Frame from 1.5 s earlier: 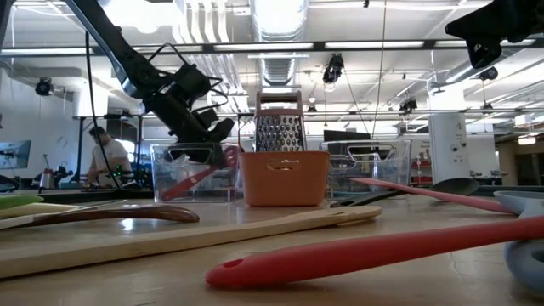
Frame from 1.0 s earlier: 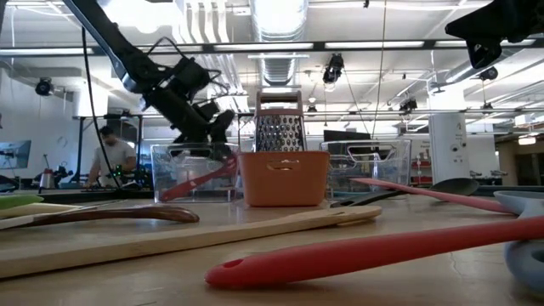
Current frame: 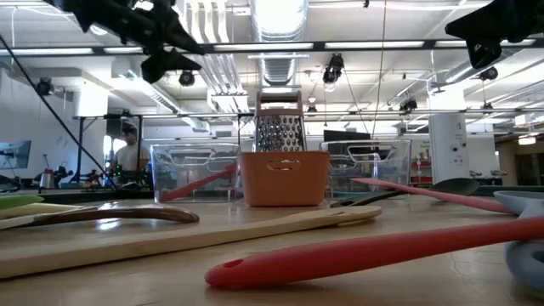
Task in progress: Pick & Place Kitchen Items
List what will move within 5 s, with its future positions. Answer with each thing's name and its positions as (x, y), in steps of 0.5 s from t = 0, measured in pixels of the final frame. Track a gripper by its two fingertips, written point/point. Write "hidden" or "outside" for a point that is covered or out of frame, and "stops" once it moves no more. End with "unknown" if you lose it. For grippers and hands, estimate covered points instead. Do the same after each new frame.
robot's left gripper: (197, 64)/(201, 51) (154, 68)/(153, 48) (161, 85)/(156, 70) (136, 114)/(128, 95) (117, 133)/(109, 119) (55, 142)/(38, 124) (15, 131)/outside outside outside outside outside

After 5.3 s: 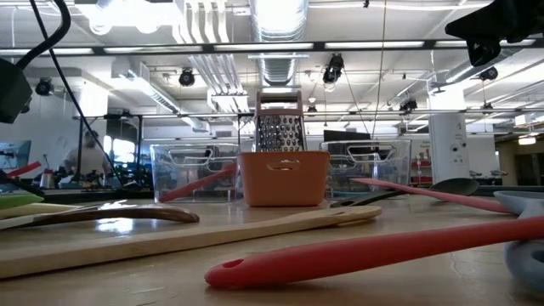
green spoon: (15, 201) (17, 201) (45, 173) (125, 117) (206, 61) (262, 41) (286, 35) (303, 34) (311, 35) stops
robot's left gripper: outside outside outside (64, 22)/(59, 18) (234, 10)/(233, 7) (271, 20)/(270, 17) (286, 4)/(286, 2) (308, 23)/(309, 21) stops
robot's right gripper: (446, 31)/(446, 31) (446, 31)/(446, 31) (446, 31)/(446, 31) (446, 31)/(446, 31) (446, 31)/(446, 31) (446, 31)/(446, 31) (437, 10)/(437, 10) (379, 24)/(378, 25) (331, 21)/(338, 30) (313, 40)/(323, 46) (303, 52)/(309, 56)

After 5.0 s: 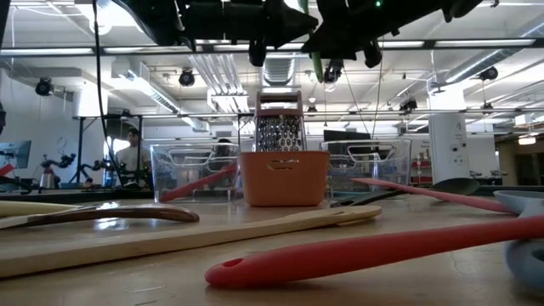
green spoon: (311, 32) (315, 34) (344, 43) (354, 82) (351, 126) (354, 148) (357, 170) (359, 182) (360, 185) stops
robot's left gripper: (310, 24)/(312, 21) (311, 24)/(313, 20) (305, 44)/(313, 28) (291, 54)/(300, 42) (266, 64)/(275, 56) (229, 42)/(236, 32) (223, 38)/(229, 27) stops
robot's right gripper: (303, 52)/(309, 56) (307, 51)/(307, 52) (356, 57)/(356, 57) (359, 115)/(360, 115) (359, 144)/(359, 144) (359, 168)/(359, 168) (371, 181)/(372, 181) (376, 193)/(377, 193) (366, 189)/(373, 189) (356, 163)/(362, 164) (360, 100)/(363, 102)

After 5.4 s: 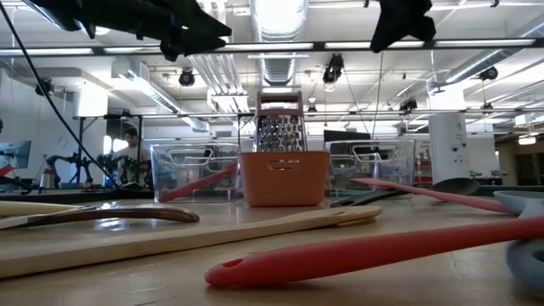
robot's left gripper: (222, 42)/(228, 31) (202, 83)/(206, 76) (122, 119)/(122, 106) (69, 134)/(69, 119) (76, 161)/(89, 142) (82, 160)/(114, 143) (68, 183)/(108, 168) (52, 200)/(94, 188) (61, 216)/(103, 204) (74, 218)/(102, 211) (81, 225)/(98, 221)
robot's right gripper: (373, 50)/(374, 52) (387, 59)/(388, 61) (395, 79)/(396, 81) (384, 62)/(384, 64) (380, 62)/(380, 63) (380, 62)/(380, 63) (388, 71)/(388, 71) (382, 67)/(382, 67) stops

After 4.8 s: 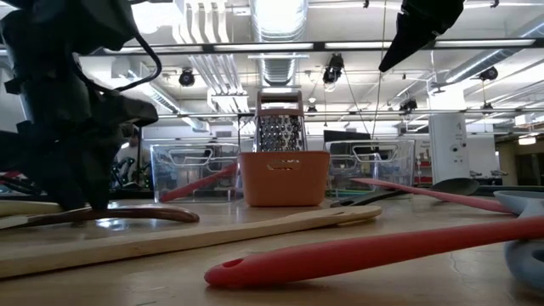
dark brown wooden spoon: (95, 215) (95, 215) (100, 215) stops
robot's left gripper: (83, 220)/(102, 216) (75, 240)/(92, 238) (93, 235)/(104, 232) (111, 196)/(120, 192) (126, 174)/(127, 173) (79, 183)/(94, 172) (44, 188)/(69, 169) (12, 205)/(45, 188) (31, 213)/(63, 202) (18, 242)/(43, 238) (22, 268)/(31, 269)

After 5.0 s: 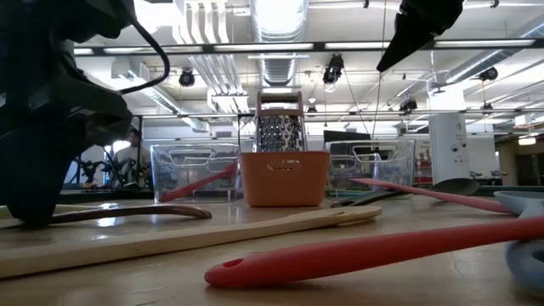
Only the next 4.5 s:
knife with pink and cream handle: (25, 220) (25, 213) (53, 198) (113, 182) (191, 158) (234, 132) (240, 132) (245, 131) (256, 149) (261, 160)
robot's left gripper: (22, 268)/(31, 269) (33, 253)/(36, 254) (87, 197)/(90, 196) (153, 165)/(155, 162) (238, 138)/(240, 135) (243, 96)/(244, 95) (249, 88)/(248, 89) (244, 129)/(242, 130) (252, 136)/(249, 138) (255, 147)/(252, 148)
robot's right gripper: (379, 70)/(379, 71) (378, 70)/(378, 70) (378, 70)/(378, 70) (378, 69)/(378, 70) (378, 69)/(378, 69) (377, 69)/(377, 69) (378, 68)/(378, 68) (397, 54)/(398, 54) (405, 63)/(406, 63) (405, 65)/(407, 65)

